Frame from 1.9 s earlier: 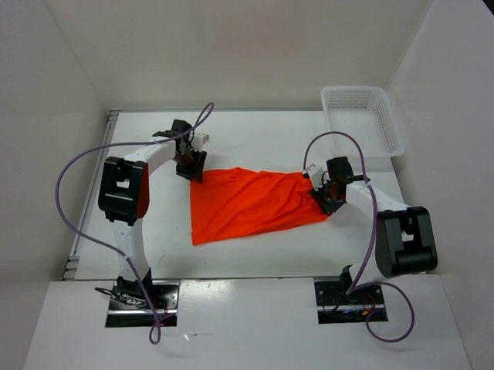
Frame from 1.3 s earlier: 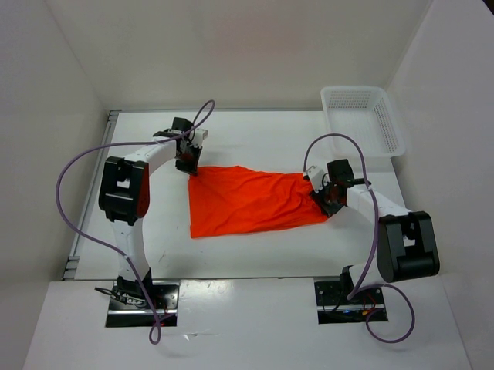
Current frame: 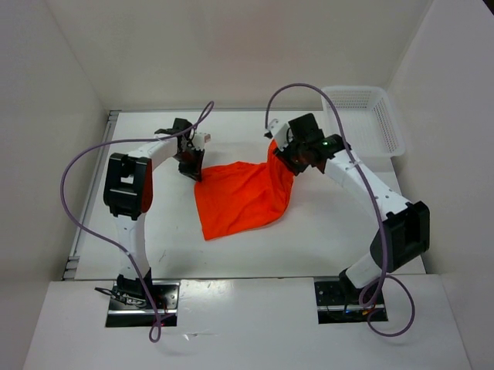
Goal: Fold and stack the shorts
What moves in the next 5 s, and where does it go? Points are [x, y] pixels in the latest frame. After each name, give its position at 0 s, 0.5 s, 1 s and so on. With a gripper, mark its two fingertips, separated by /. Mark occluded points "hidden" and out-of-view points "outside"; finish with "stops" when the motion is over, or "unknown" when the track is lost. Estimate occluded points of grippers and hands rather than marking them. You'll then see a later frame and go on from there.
orange shorts: [242, 194] [235, 203] [233, 203] [229, 203] [229, 203] [229, 203] [229, 204] [227, 201] [224, 197] stops
robot's left gripper: [201, 181]/[201, 181] [201, 181]/[201, 181] [202, 181]/[202, 181] [201, 181]/[203, 181] [182, 158]/[192, 159] [198, 190]/[208, 191] [204, 196]/[205, 196] [207, 184]/[207, 185] [200, 176]/[201, 176] [196, 176]/[203, 177] [180, 148]/[196, 153]
robot's right gripper: [288, 168]/[293, 163] [247, 191]/[249, 184] [234, 207]/[236, 200] [201, 211]/[206, 191] [238, 220]/[240, 212] [249, 208]/[250, 203] [249, 216]/[249, 209] [248, 212]/[248, 211] [247, 215]/[247, 215] [240, 231]/[240, 227] [253, 211]/[255, 203]

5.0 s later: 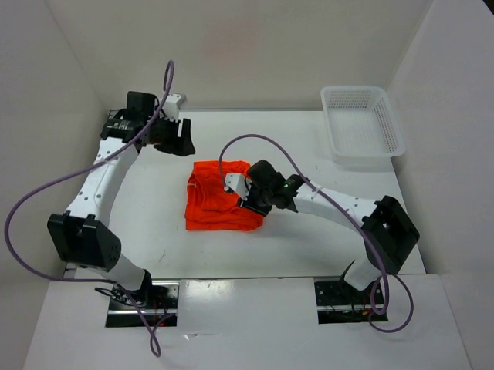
robot's left gripper: [181, 149]/[196, 153] [201, 200]/[213, 203] [207, 209]/[210, 210] [203, 195]/[203, 195] [191, 224]/[191, 224] [189, 223]/[189, 223] [187, 222]/[187, 222] [187, 222]/[187, 222] [186, 219]/[189, 220] [175, 177]/[189, 177] [190, 179]/[199, 179]
robot's right gripper: [253, 211]/[255, 203] [261, 210]/[264, 201] [260, 213]/[264, 204] [260, 216]/[265, 206] [249, 168]/[257, 161] [241, 172]/[249, 166] [244, 172]/[248, 169] [249, 167]/[249, 167] [244, 159]/[256, 153] [249, 159]/[264, 148] [248, 226]/[252, 211]

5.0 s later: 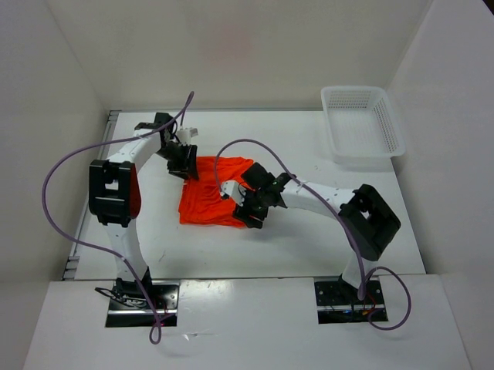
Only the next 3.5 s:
robot's left gripper: [190, 179]/[199, 179] [195, 179]/[195, 179] [190, 172]/[190, 172] [186, 169]/[196, 170] [144, 145]/[166, 146] [108, 185]/[133, 180] [101, 184]/[127, 178] [103, 186]/[128, 180]
robot's right gripper: [248, 226]/[252, 211] [252, 215]/[252, 214] [255, 222]/[255, 222] [255, 229]/[260, 207] [278, 169]/[297, 145] [345, 170]/[376, 160] [362, 190]/[397, 186] [362, 196]/[397, 195]

